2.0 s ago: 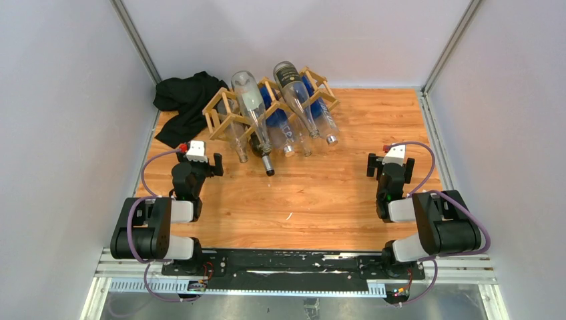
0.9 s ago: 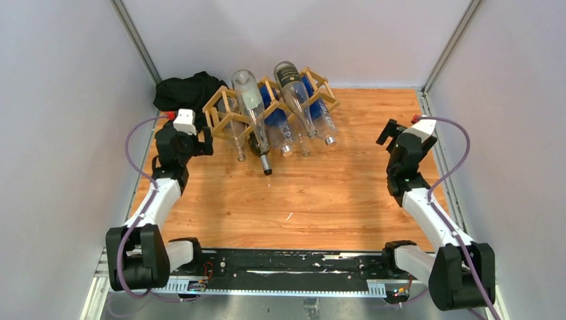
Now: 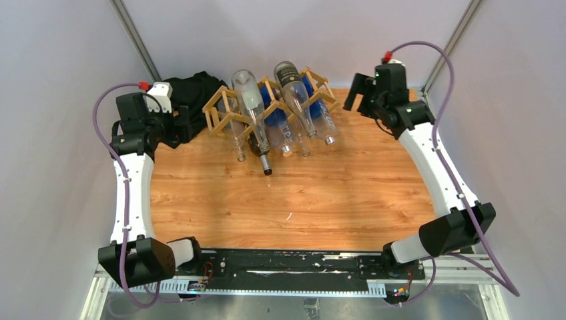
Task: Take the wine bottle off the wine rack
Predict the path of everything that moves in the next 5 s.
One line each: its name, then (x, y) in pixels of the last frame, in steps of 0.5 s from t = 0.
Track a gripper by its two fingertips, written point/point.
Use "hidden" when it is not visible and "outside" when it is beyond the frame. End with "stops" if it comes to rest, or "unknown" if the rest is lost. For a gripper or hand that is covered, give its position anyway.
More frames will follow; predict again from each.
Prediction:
clear bottle with pale-backed label: (252, 105) (252, 105) (252, 105) (252, 105) (249, 102) (257, 101) (265, 97) (256, 126) (242, 156) (241, 160) (242, 155)
robot's left gripper: (163, 128)/(191, 130) (166, 127)/(193, 130) (172, 130)/(199, 134) (176, 130)/(202, 136) (179, 133)/(204, 140) (188, 126)/(211, 143) (207, 109)/(223, 136) (231, 122)/(237, 152) (236, 133)/(235, 159) (235, 134)/(235, 158) (231, 135)/(240, 162)
robot's right gripper: (348, 102)/(375, 110) (304, 103)/(332, 101) (250, 131)/(274, 122) (249, 138)/(269, 130) (253, 135)/(263, 132) (258, 133)/(268, 132) (268, 129)/(277, 129) (268, 161)/(277, 160) (259, 195)/(267, 189) (255, 197)/(268, 184) (274, 164)/(294, 142)

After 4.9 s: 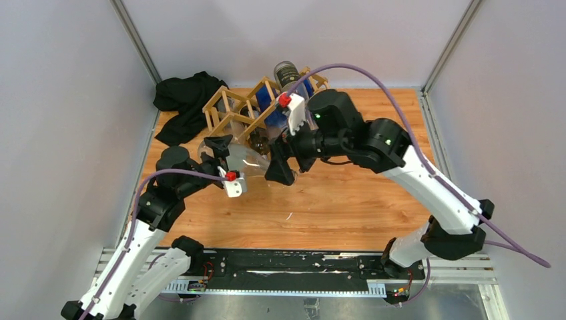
clear bottle with pale-backed label: (241, 158) (245, 144) (248, 146) (275, 152) (303, 159) (329, 158) (348, 137) (367, 116) (361, 110) (355, 105) (354, 102)
robot's left gripper: (232, 137)/(238, 163) (232, 140)/(247, 166) (243, 152)/(256, 176) (243, 147)/(258, 172) (239, 134)/(256, 158) (233, 131)/(252, 152) (222, 125)/(244, 140) (223, 126)/(245, 141) (225, 128)/(246, 143) stops
robot's right gripper: (266, 176)/(284, 155) (281, 140)/(303, 118) (239, 130)/(257, 113) (243, 126)/(251, 120) (300, 119)/(309, 115) (333, 132)/(343, 129) (372, 114)/(383, 114) (368, 90)/(378, 90) (362, 85)/(372, 86) (358, 80)/(368, 81) (353, 76)/(367, 77)

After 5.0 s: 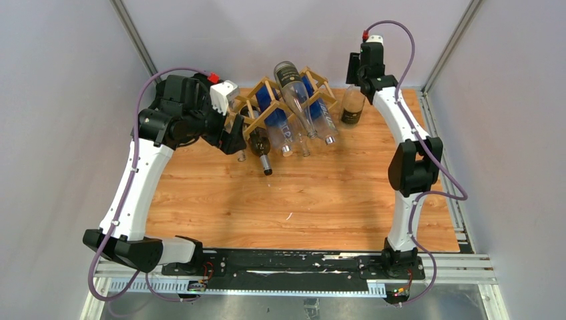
clear bottle with black label: (294, 94) (294, 94) (294, 94) (294, 94) (294, 94) (294, 93) (293, 92) (293, 92) (291, 93) (285, 96) (253, 129)
robot's left gripper: (226, 130)/(246, 145) (223, 135)/(244, 149) (216, 135)/(239, 149) (213, 135)/(235, 151) (216, 138)/(237, 154) (217, 140)/(238, 157) (216, 140)/(237, 157) (220, 143)/(238, 161) (220, 141)/(237, 162) (218, 138)/(232, 164) (222, 135)/(229, 167)
robot's right gripper: (352, 76)/(368, 77) (355, 63)/(382, 67) (308, 98)/(334, 96) (290, 118)/(312, 117) (291, 119)/(305, 119) (290, 119)/(304, 120) (290, 122)/(302, 123) (291, 121)/(300, 122) (292, 120)/(300, 122) (291, 126)/(299, 127) (268, 160)/(276, 159)

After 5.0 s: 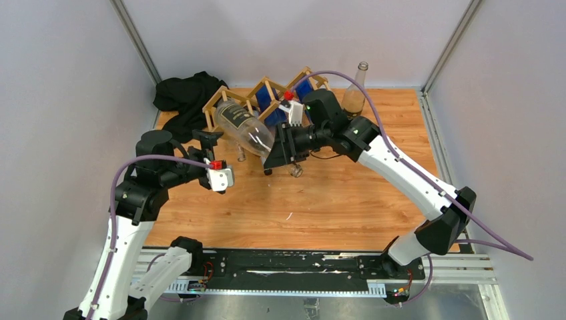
clear bottle with black label: (250, 132) (245, 158) (244, 162) (243, 157) (243, 145) (243, 147) (255, 160) (298, 157) (340, 146) (367, 138) (381, 128)
robot's left gripper: (224, 133)/(229, 165) (234, 139)/(232, 167) (234, 139)/(232, 165) (230, 142)/(237, 169) (235, 146)/(250, 170) (242, 153)/(255, 175) (243, 152)/(257, 175) (241, 144)/(255, 168) (231, 137)/(248, 157) (222, 133)/(241, 151) (221, 132)/(241, 150)
robot's right gripper: (265, 165)/(273, 164) (260, 189)/(268, 185) (258, 195)/(266, 188) (269, 158)/(288, 141) (261, 142)/(281, 126) (237, 131)/(253, 121) (243, 132)/(254, 126) (290, 130)/(301, 126) (348, 123)/(362, 121) (374, 116)/(389, 116) (385, 99)/(398, 101)

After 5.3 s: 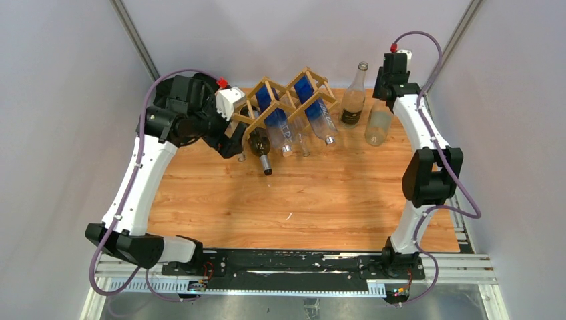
clear bottle with black label: (379, 122) (376, 110) (375, 104) stops
slim clear unlabelled bottle: (233, 129) (233, 129) (233, 129) (233, 129) (233, 129) (233, 129) (233, 129) (233, 129) (231, 130) (232, 134) (237, 147)
robot's left gripper: (224, 131)/(242, 149) (224, 131)/(242, 149) (223, 134)/(241, 153) (209, 132)/(228, 148) (182, 128)/(205, 142) (175, 134)/(197, 148) (186, 141)/(205, 157) (189, 139)/(207, 156) (191, 139)/(209, 155) (192, 140)/(209, 155) (198, 148)/(211, 171)
robot's right gripper: (382, 93)/(395, 95) (378, 82)/(390, 84) (374, 72)/(399, 76) (364, 67)/(392, 75) (254, 126)/(279, 122) (225, 151)/(248, 146) (223, 149)/(245, 145) (227, 146)/(244, 144) (226, 146)/(241, 144) (230, 160)/(245, 158) (237, 169)/(251, 167)

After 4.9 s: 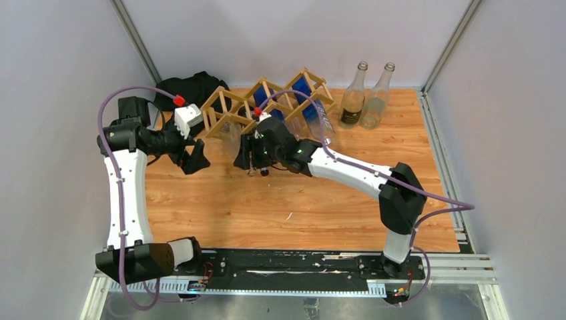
slim clear unlabelled bottle: (236, 142) (234, 155) (231, 168) (225, 180) (220, 184) (226, 180) (227, 174) (227, 172) (236, 174) (303, 157) (356, 147)
robot's left gripper: (195, 143)/(210, 163) (203, 155)/(211, 184) (214, 161)/(215, 192) (221, 169)/(218, 199) (221, 176)/(219, 195) (226, 176)/(226, 196) (238, 174)/(239, 193) (241, 179)/(241, 197) (238, 173)/(241, 198) (218, 149)/(232, 168) (211, 145)/(228, 162)
robot's right gripper: (235, 164)/(249, 162) (239, 177)/(252, 174) (240, 187)/(252, 184) (234, 198)/(245, 192) (226, 204)/(236, 196) (232, 194)/(247, 179) (242, 179)/(255, 158) (215, 181)/(225, 159) (224, 173)/(233, 158) (296, 139)/(312, 131) (350, 126)/(369, 125)

